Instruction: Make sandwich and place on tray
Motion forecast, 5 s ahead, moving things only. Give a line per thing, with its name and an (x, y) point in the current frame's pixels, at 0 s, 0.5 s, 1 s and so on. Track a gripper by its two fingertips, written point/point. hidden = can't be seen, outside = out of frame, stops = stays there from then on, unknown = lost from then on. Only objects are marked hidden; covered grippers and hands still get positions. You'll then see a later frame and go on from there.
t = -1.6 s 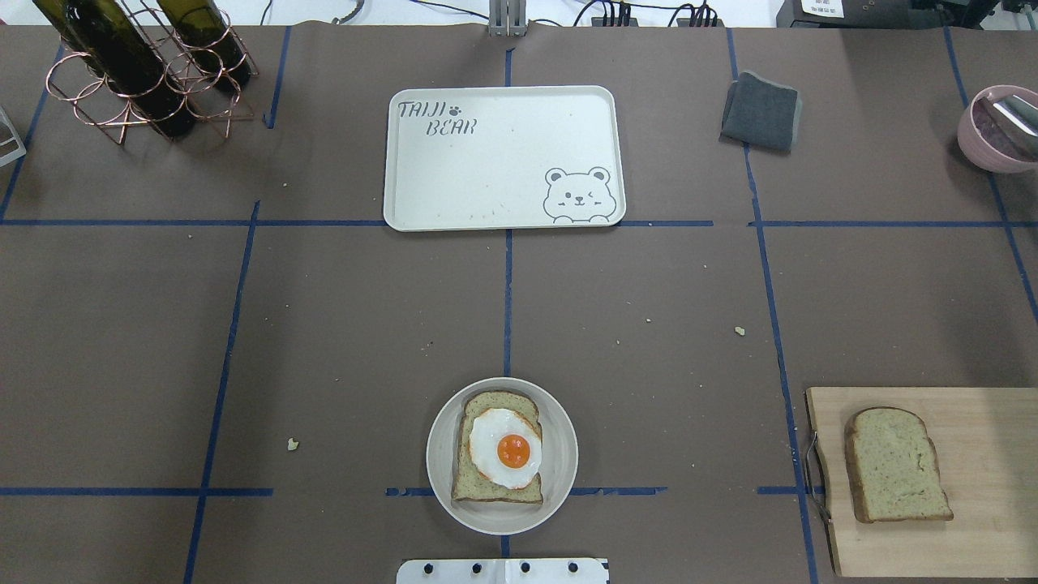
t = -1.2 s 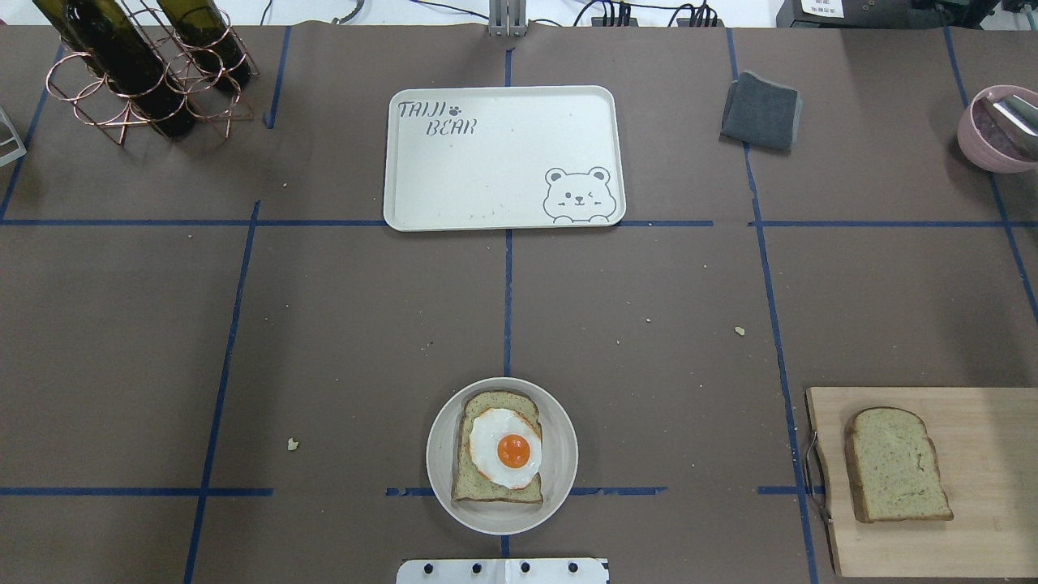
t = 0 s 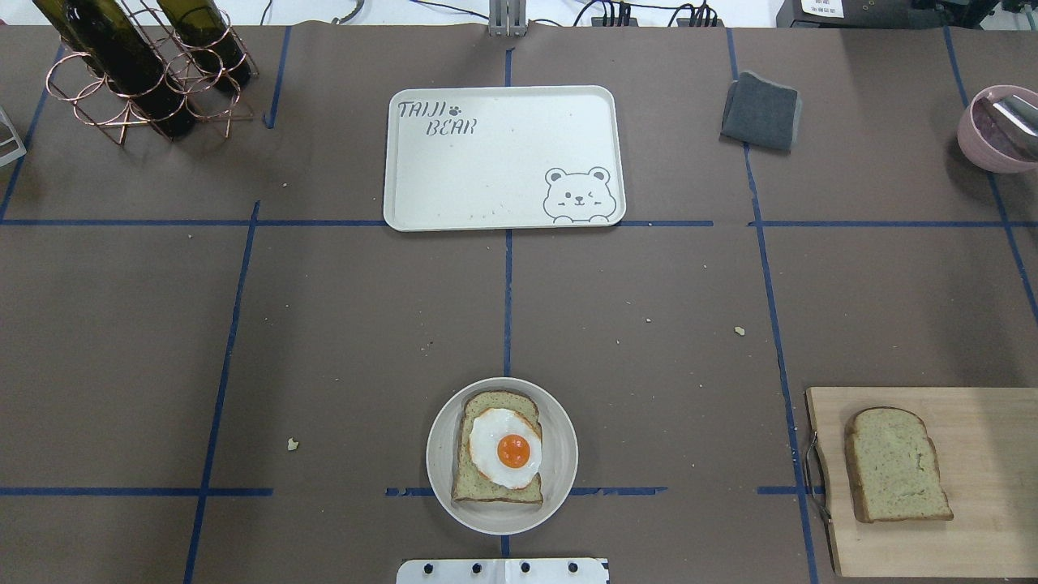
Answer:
plain bread slice: (897, 466) (897, 466) (897, 466) (897, 466) (897, 466) (897, 466) (897, 466) (897, 466) (887, 466) (856, 462) (825, 458)
robot's right gripper: outside outside (1006, 400)/outside (927, 427)/(973, 424) (923, 441)/(960, 436) (911, 449)/(942, 444) (910, 453)/(937, 448) (911, 454)/(931, 450) (919, 451)/(921, 451) (914, 456)/(916, 456) (867, 442)/(869, 441)

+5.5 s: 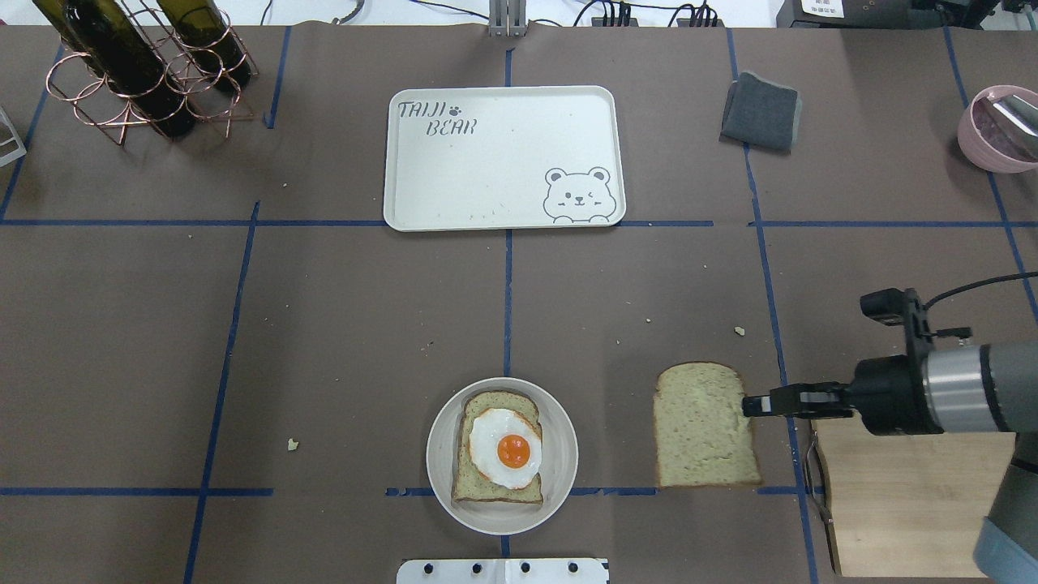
plain bread slice: (706, 425) (556, 435) (489, 451) stops
robot's left gripper: outside outside outside outside outside outside outside outside (149, 316)/(190, 330) (337, 412)/(392, 410) (408, 429)/(450, 426)
robot's right gripper: (745, 409)/(747, 409) (594, 414)/(597, 414) (525, 438)/(527, 438) (528, 436)/(532, 436) (536, 403)/(575, 408) (604, 339)/(664, 344) (792, 286)/(851, 277) (1018, 272)/outside outside outside outside

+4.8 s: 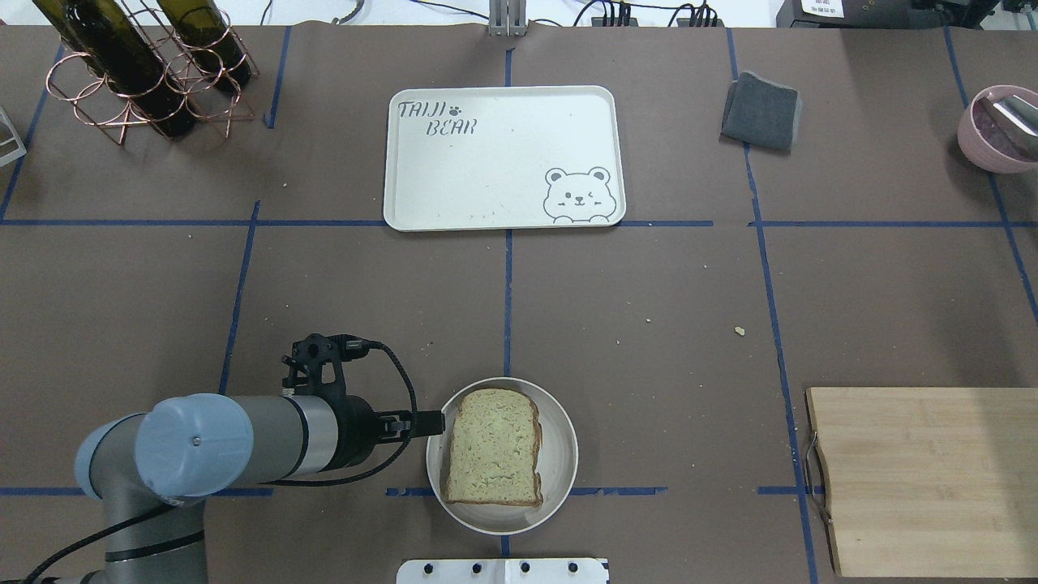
plain bread slice: (493, 448) (493, 448) (493, 448) (500, 445) (498, 400) (497, 307) (490, 193) (483, 130) stops
round white plate: (503, 456) (503, 456) (503, 456) (509, 455) (511, 409) (511, 314) (500, 200) (490, 138) (487, 146) stops
bread slice with egg topping: (498, 448) (498, 448) (498, 448) (504, 446) (504, 403) (504, 310) (494, 198) (486, 137) stops
robot's left gripper: (390, 425)/(442, 421) (414, 434)/(447, 433) (425, 445)/(444, 444) (441, 451)/(444, 451) (447, 436)/(450, 436) (443, 308)/(446, 308) (443, 164)/(445, 164) (432, 127)/(434, 127) (410, 112)/(443, 113) (317, 110)/(372, 119) (107, 129)/(171, 152)

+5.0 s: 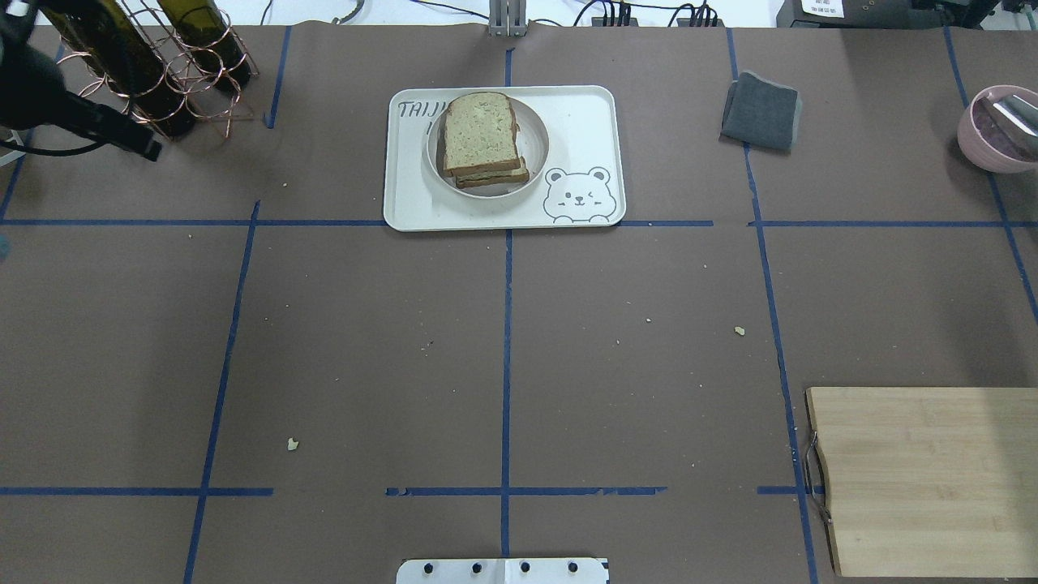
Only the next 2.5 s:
robot's left gripper: (86, 132)/(150, 156) outside outside outside stops

